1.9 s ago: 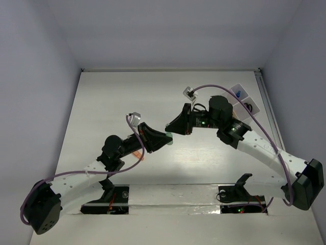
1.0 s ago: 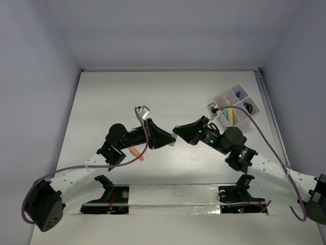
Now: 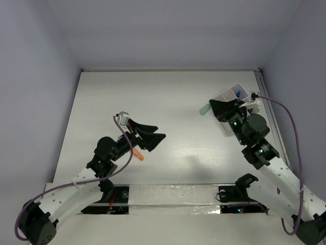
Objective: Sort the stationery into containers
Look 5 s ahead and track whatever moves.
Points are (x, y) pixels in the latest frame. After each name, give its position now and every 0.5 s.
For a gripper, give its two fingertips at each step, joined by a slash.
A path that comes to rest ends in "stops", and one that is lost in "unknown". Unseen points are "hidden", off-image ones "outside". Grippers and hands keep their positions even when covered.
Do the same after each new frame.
orange highlighter: (137, 154) (137, 154) (137, 154) (137, 154) (137, 154) (137, 154) (137, 154) (137, 154) (144, 149) (158, 140) (159, 139)
translucent orange cap: (132, 150) hidden hidden hidden hidden (132, 150) (132, 150) (132, 150) (141, 146) (157, 139) (159, 138)
robot's left gripper: (157, 127)/(165, 134) (153, 133)/(163, 140) (152, 134)/(162, 142) (152, 135)/(163, 143) (151, 134)/(162, 141) (126, 117)/(138, 122) (119, 118)/(135, 118) (122, 120)/(138, 118) (127, 121)/(143, 118) (144, 129)/(156, 127) (148, 128)/(156, 126)
robot's right gripper: (210, 100)/(211, 100) (245, 100)/(247, 101) (246, 95)/(248, 95) (242, 104)/(244, 104) (232, 94)/(246, 97) (161, 132)/(168, 127) (140, 164)/(148, 154) (137, 160)/(141, 156) (152, 155)/(154, 153) (160, 144)/(163, 142) (161, 142)/(164, 140)

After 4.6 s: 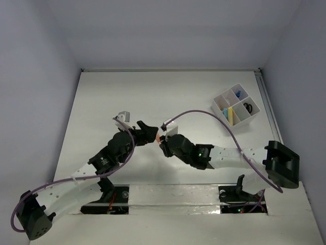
orange highlighter: (159, 140) (160, 139) (160, 139) (161, 138) (162, 137) (164, 134) (165, 126) (166, 122) (165, 123) (165, 124) (168, 128)
translucent orange cap: (158, 138) (159, 138) (160, 138) (162, 138) (165, 139) (168, 137) (170, 129) (171, 126) (171, 127) (171, 128) (172, 125)
robot's left gripper: (144, 129)/(157, 128) (149, 127)/(156, 126) (151, 125)/(156, 125) (154, 125)/(156, 124) (156, 124)/(157, 124) (149, 120)/(161, 123) (154, 126)/(163, 131) (160, 125)/(167, 130) (166, 127)/(168, 128) (166, 127)/(168, 129) (170, 133)/(172, 135)
robot's right gripper: (160, 144)/(163, 142) (161, 142)/(164, 140) (161, 143)/(164, 141) (161, 144)/(164, 142) (161, 146)/(164, 144) (176, 137)/(179, 136) (177, 127)/(179, 126) (174, 132)/(177, 130) (174, 133)/(176, 132) (175, 133)/(177, 131) (177, 118)/(180, 117)

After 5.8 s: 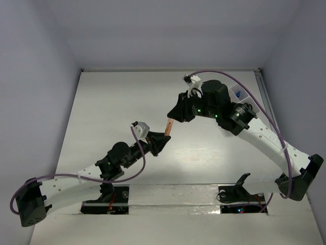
orange highlighter: (168, 130) (166, 132) (165, 135) (170, 129) (180, 115) (207, 98) (232, 110) hidden hidden (244, 119) (244, 119)
translucent orange cap: (170, 122) (167, 126) (166, 131) (171, 125) (182, 111) (206, 92) hidden hidden hidden hidden hidden
robot's left gripper: (168, 134)/(170, 135) (168, 134)/(169, 135) (166, 135)/(168, 137) (164, 140)/(166, 141) (163, 130)/(169, 133) (148, 129)/(160, 138) (131, 129)/(146, 138) (130, 130)/(145, 139) (128, 128)/(144, 136) (129, 127)/(146, 133) (121, 114)/(139, 119)
robot's right gripper: (169, 113)/(171, 112) (165, 121)/(167, 120) (163, 126)/(166, 125) (163, 133)/(165, 132) (169, 116)/(172, 116) (215, 85)/(218, 87) (252, 99)/(256, 101) (252, 105)/(255, 107) (247, 101)/(255, 105) (238, 93)/(254, 100) (250, 109)/(267, 102)

